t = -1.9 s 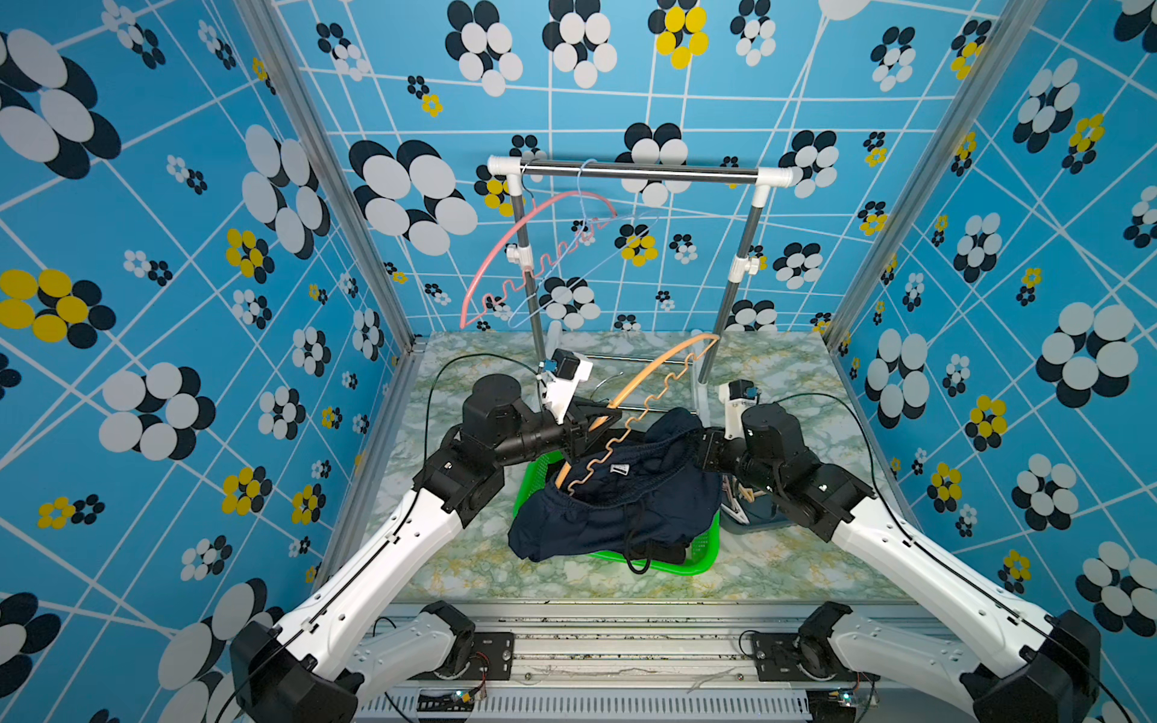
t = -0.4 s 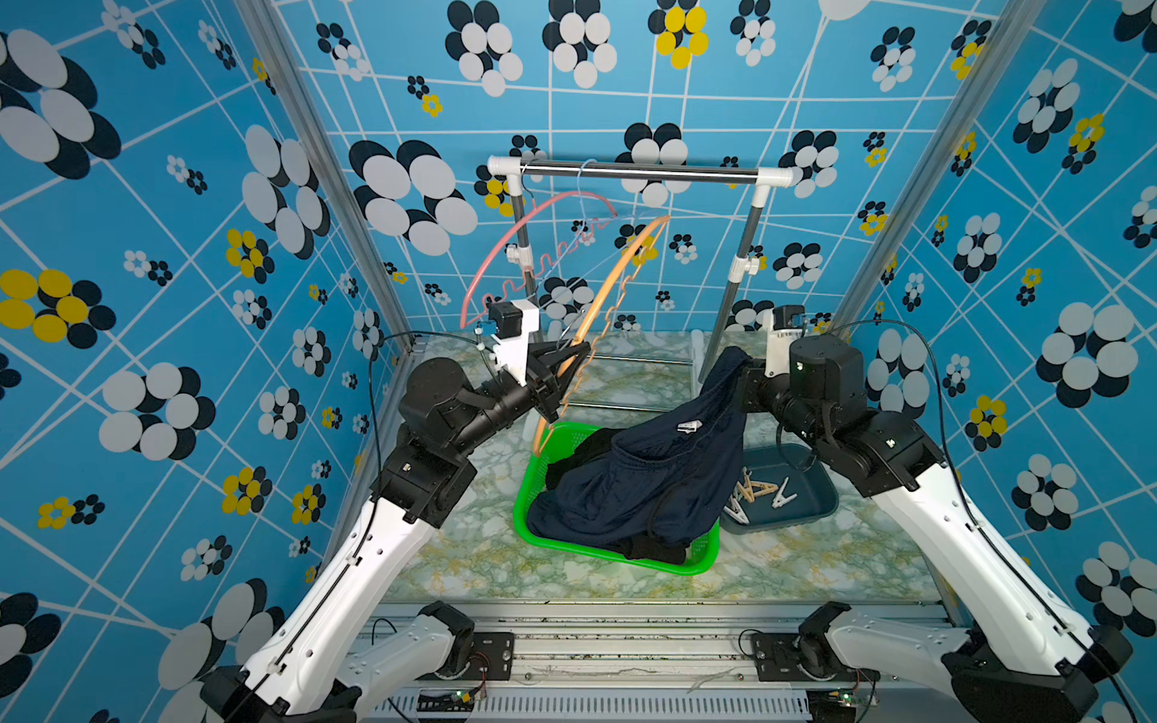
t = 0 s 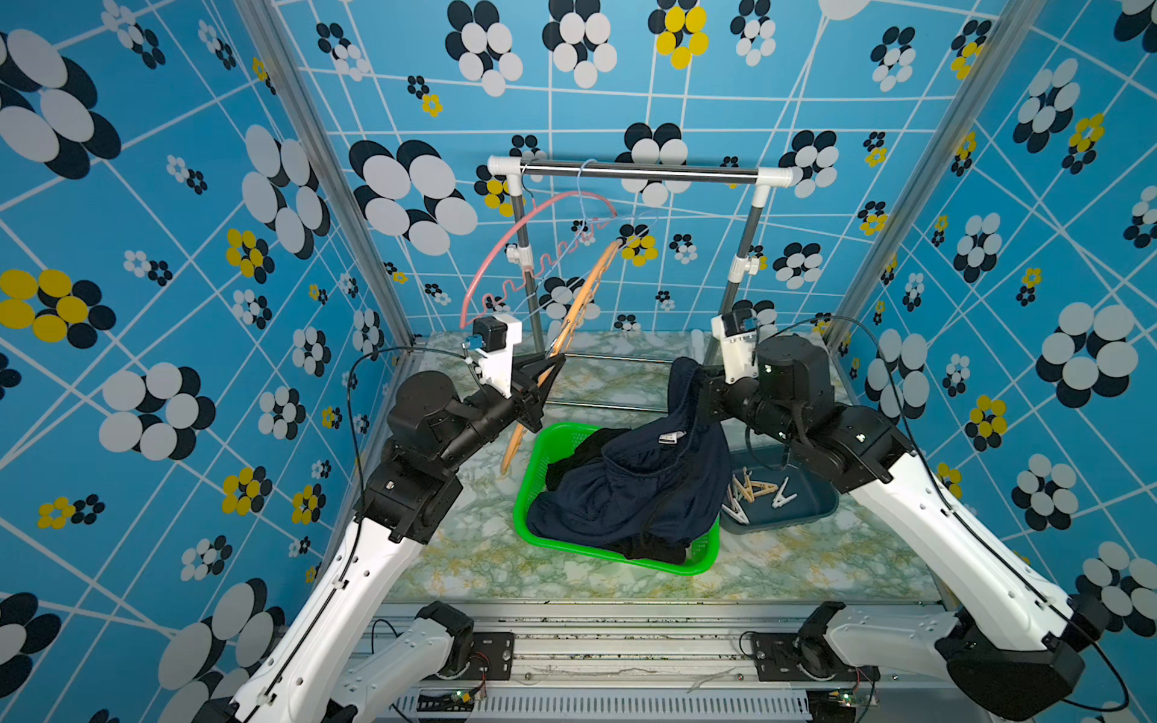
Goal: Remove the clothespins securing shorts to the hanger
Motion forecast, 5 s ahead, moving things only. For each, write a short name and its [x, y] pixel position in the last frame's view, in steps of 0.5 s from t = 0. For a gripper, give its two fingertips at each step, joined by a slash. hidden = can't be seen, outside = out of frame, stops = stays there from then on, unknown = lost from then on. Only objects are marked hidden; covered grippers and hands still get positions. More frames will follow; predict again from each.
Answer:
navy shorts: [644, 474] [621, 489] stops
orange hanger: [560, 347] [523, 352] [499, 351] [495, 351] [499, 356] [502, 361] [504, 362] [513, 365] [530, 373] [544, 393] [522, 435]
robot's left gripper: [557, 354]/[563, 357] [523, 364]/[529, 367] [513, 369]/[519, 372] [516, 374]/[520, 376] [522, 374]/[527, 376] [524, 380]/[529, 382] [525, 379]/[530, 381] [538, 382]/[542, 383] [552, 381]/[556, 383] [567, 397]/[570, 399] [542, 436]/[546, 438]
robot's right gripper: [689, 373]/[691, 373] [593, 415]/[594, 414] [573, 433]/[575, 432] [575, 455]/[581, 452] [573, 458]/[591, 451] [581, 438]/[610, 425] [596, 472]/[626, 457] [601, 503]/[630, 489] [602, 497]/[630, 486] [618, 461]/[653, 450] [640, 447]/[675, 438]

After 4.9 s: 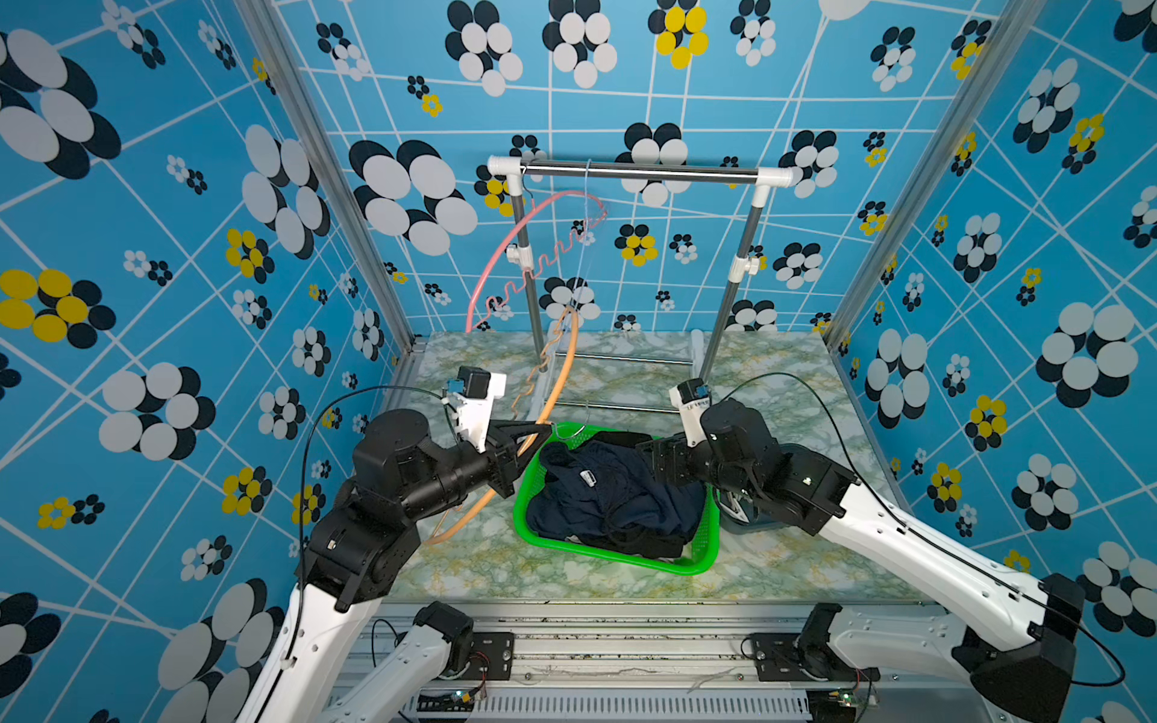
orange hanger: [530, 425] [490, 474] [553, 470] [595, 456] [624, 443] [643, 439] [645, 442] [647, 440] [619, 425] [596, 397] [624, 315]
robot's left gripper: [548, 426]/[551, 428] [514, 467]/[517, 469] [584, 474]/[587, 475] [629, 442]/[631, 443] [642, 440]/[643, 441] [628, 436]/[639, 445] [612, 463]/[628, 481] [617, 466]/[622, 471] [602, 451]/[608, 456] [581, 411]/[587, 415] [603, 328]/[609, 331]
robot's right gripper: [638, 449]/[673, 439] [633, 436]/[666, 428] [651, 419]/[670, 417] [650, 409]/[654, 414] [637, 404]/[639, 407] [647, 400]/[647, 401] [655, 397]/[655, 398] [654, 398]/[655, 399] [660, 380]/[667, 391] [701, 398]/[726, 412] [717, 415]/[752, 427]

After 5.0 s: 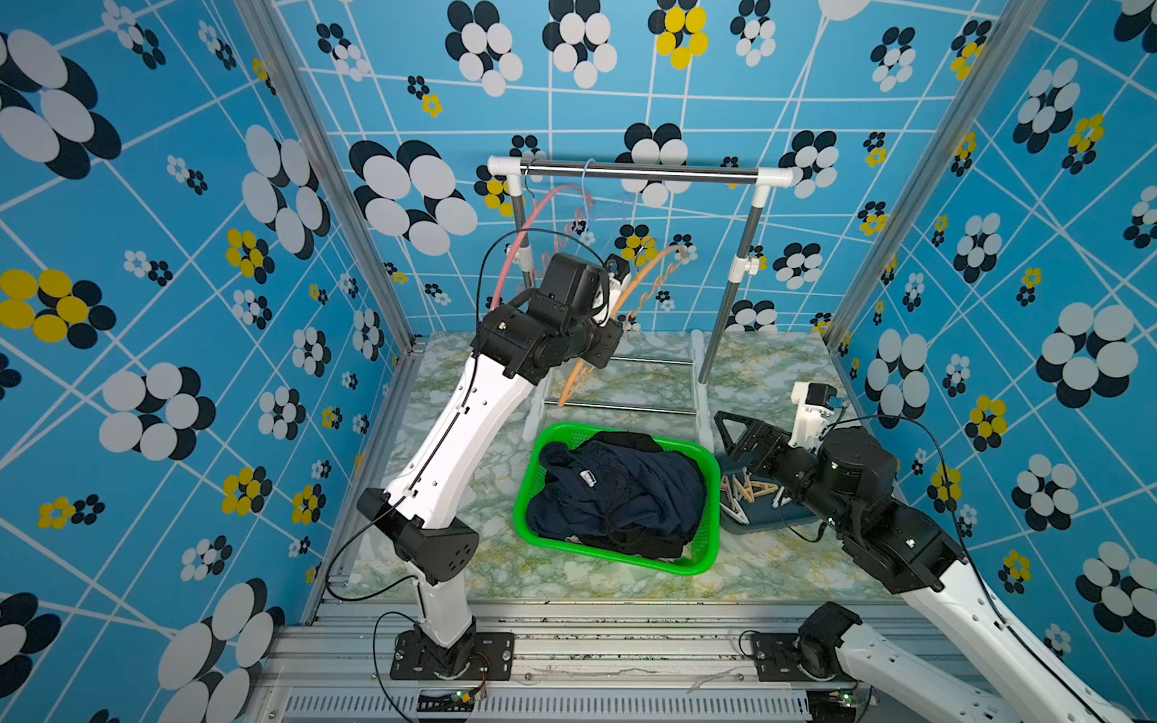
orange hanger: [624, 315] [629, 297] [633, 291] [638, 296] [639, 299] [641, 302] [642, 304] [645, 304] [639, 300] [637, 285] [649, 260]
robot's left gripper: [603, 328]/[609, 331] [604, 299]/[610, 302] [605, 305]/[611, 307] [611, 313]/[617, 316] [614, 322]/[620, 325] [600, 335]/[612, 342] [589, 354]/[603, 362] [592, 359]/[600, 364] [597, 354]/[602, 356] [596, 325]/[601, 327] [609, 300]/[615, 302]
robot's right gripper: [717, 415]/[752, 427] [710, 413]/[746, 425] [686, 339]/[714, 345] [632, 295]/[647, 302] [616, 284]/[622, 288] [611, 285]/[611, 286] [610, 291]/[611, 292] [612, 288]/[613, 289] [622, 287]/[627, 294] [670, 332]/[685, 340] [730, 376]/[747, 383]

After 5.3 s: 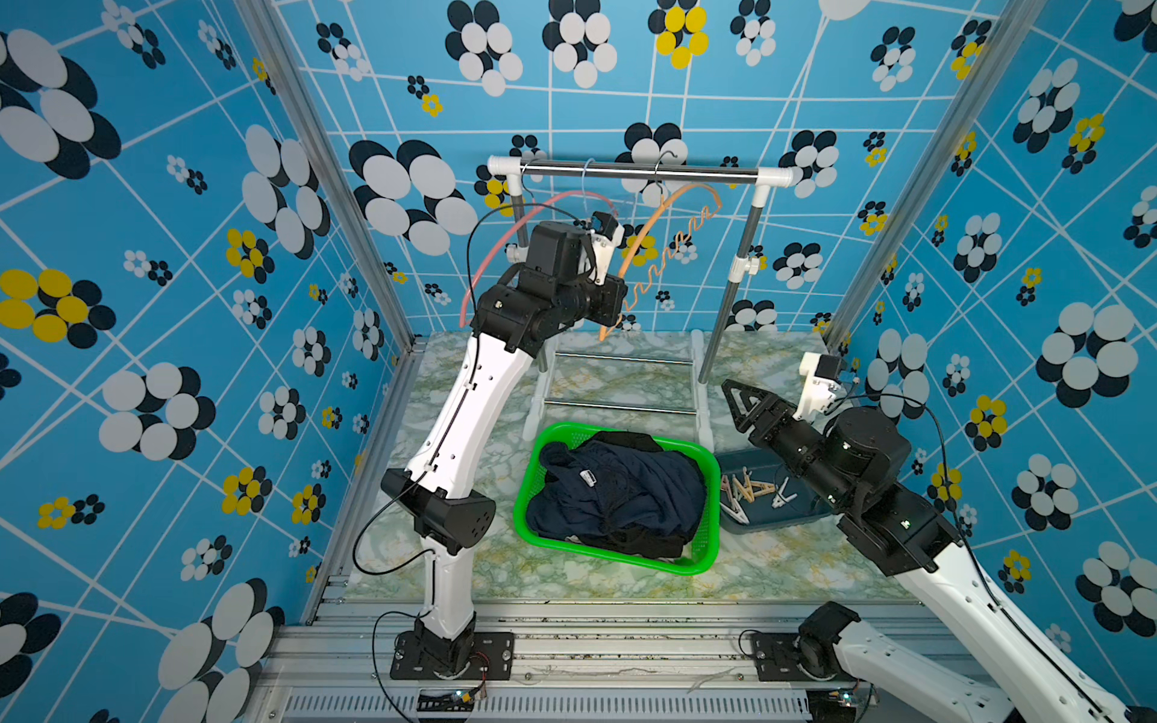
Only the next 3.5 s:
robot's left gripper: [620, 288]/[626, 290] [620, 303]/[635, 308] [561, 349]/[609, 371] [504, 426]/[554, 442] [471, 438]/[518, 441] [464, 437]/[509, 439] [467, 438]/[509, 441] [479, 431]/[519, 438]
robot's right gripper: [725, 383]/[742, 391] [724, 385]/[747, 396] [764, 410]/[812, 426] [764, 438]/[821, 446] [782, 437]/[834, 449] [774, 432]/[823, 444] stops

